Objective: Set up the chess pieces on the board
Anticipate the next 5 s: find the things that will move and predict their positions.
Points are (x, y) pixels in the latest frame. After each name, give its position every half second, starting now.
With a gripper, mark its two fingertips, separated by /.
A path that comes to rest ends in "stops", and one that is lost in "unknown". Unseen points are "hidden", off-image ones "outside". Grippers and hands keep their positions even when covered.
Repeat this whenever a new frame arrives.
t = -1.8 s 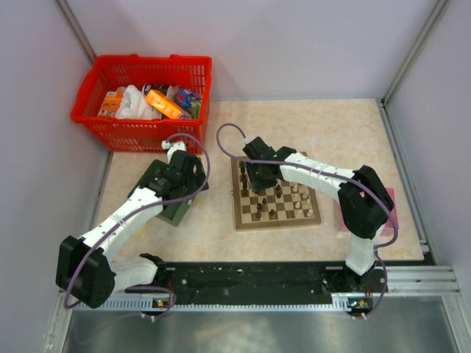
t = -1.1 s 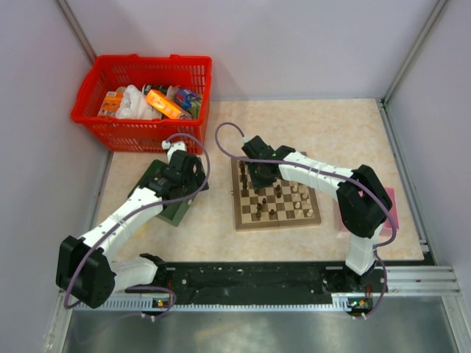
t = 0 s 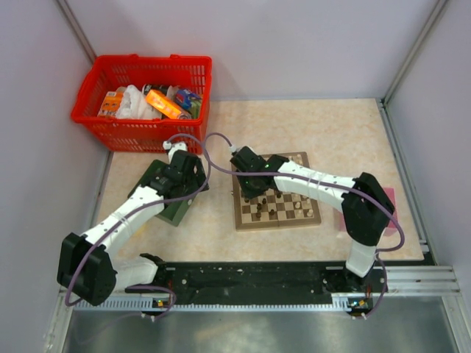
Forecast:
dark chess piece: (258, 214) (258, 214) (258, 214) (258, 214) (258, 214) (258, 214) (258, 214) (258, 214) (258, 214) (255, 211) (249, 210)
robot's right gripper: (246, 196)/(248, 195) (245, 197)/(247, 196) (244, 197)/(247, 196) (240, 198)/(250, 195) (246, 193)/(259, 188) (257, 198)/(269, 195) (254, 204)/(263, 201) (255, 212)/(264, 209) (257, 214)/(262, 212) (255, 213)/(257, 212) (249, 210)/(251, 210)

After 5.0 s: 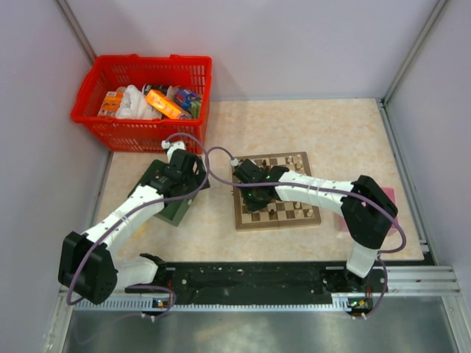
dark chess piece: hidden (259, 207) (259, 207) (259, 207) (259, 207) (259, 207) (259, 207) (259, 207) (259, 208) (256, 212) (252, 216)
robot's right gripper: (249, 210)/(251, 210) (247, 208)/(249, 207) (246, 208)/(250, 207) (245, 208)/(249, 207) (241, 207)/(252, 203) (253, 189)/(266, 187) (254, 199)/(263, 197) (255, 203)/(262, 202) (258, 204)/(260, 204) (255, 212)/(258, 211) (248, 215)/(250, 213)

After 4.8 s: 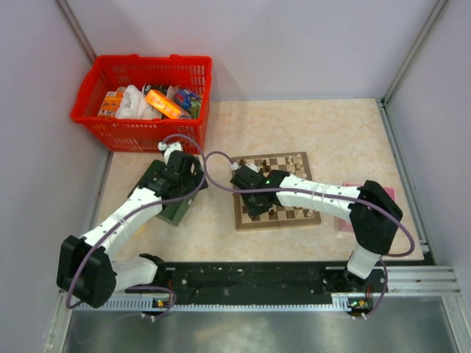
robot's left gripper: (179, 190)/(202, 182) (170, 190)/(194, 180) (169, 191)/(193, 181) (169, 192)/(192, 182) (168, 192)/(192, 182) (166, 191)/(190, 180) stops
robot's right gripper: (252, 214)/(254, 213) (247, 215)/(249, 214) (245, 216)/(249, 214) (243, 216)/(248, 214) (243, 215)/(249, 213) (248, 189)/(258, 186) (263, 153)/(272, 152) (261, 154)/(268, 153) (262, 158)/(268, 157) stops

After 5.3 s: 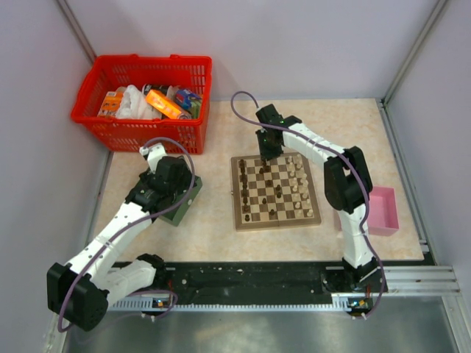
dark chess pawn: (264, 163) (264, 163) (264, 163) (264, 163) (264, 163) (264, 163) (264, 163) (257, 161) (249, 160) stops
robot's right gripper: (263, 160)/(267, 159) (263, 161)/(267, 161) (263, 163)/(268, 162) (264, 163)/(268, 162) (264, 162)/(268, 162) (263, 162)/(269, 161) (263, 160)/(268, 159) (260, 155)/(262, 155) (247, 157)/(249, 156) stops

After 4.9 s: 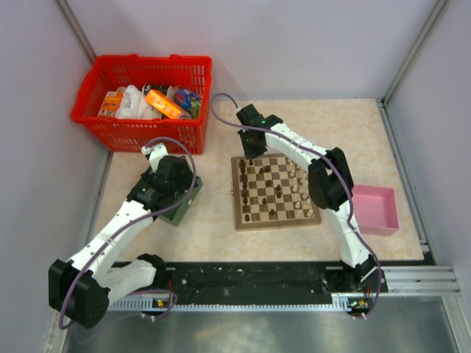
dark chess pawn: (267, 168) (267, 168) (267, 168) (267, 168) (267, 168) (267, 168) (267, 168) (267, 168) (266, 168) (260, 168) (253, 168)
robot's right gripper: (248, 158)/(251, 157) (249, 151)/(255, 150) (266, 161)/(272, 160) (265, 162)/(270, 161) (266, 165)/(271, 164) (265, 166)/(270, 166) (266, 166)/(270, 166) (266, 166)/(269, 166) (267, 166)/(270, 166) (259, 160)/(262, 159) (253, 168)/(255, 167)

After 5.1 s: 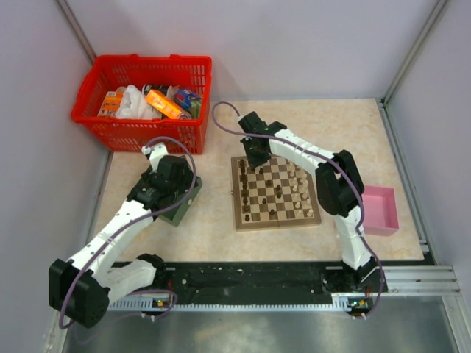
dark chess pawn: (261, 171) (261, 171) (261, 171) (261, 171) (261, 171) (261, 171) (261, 171) (261, 171) (259, 172) (254, 175) (253, 176)
robot's right gripper: (252, 167)/(254, 166) (251, 168)/(253, 167) (250, 168)/(253, 167) (248, 166)/(254, 165) (260, 162)/(266, 160) (259, 165)/(265, 163) (259, 167)/(264, 166) (260, 169)/(264, 168) (258, 170)/(261, 170) (253, 174)/(256, 173) (252, 174)/(254, 174)

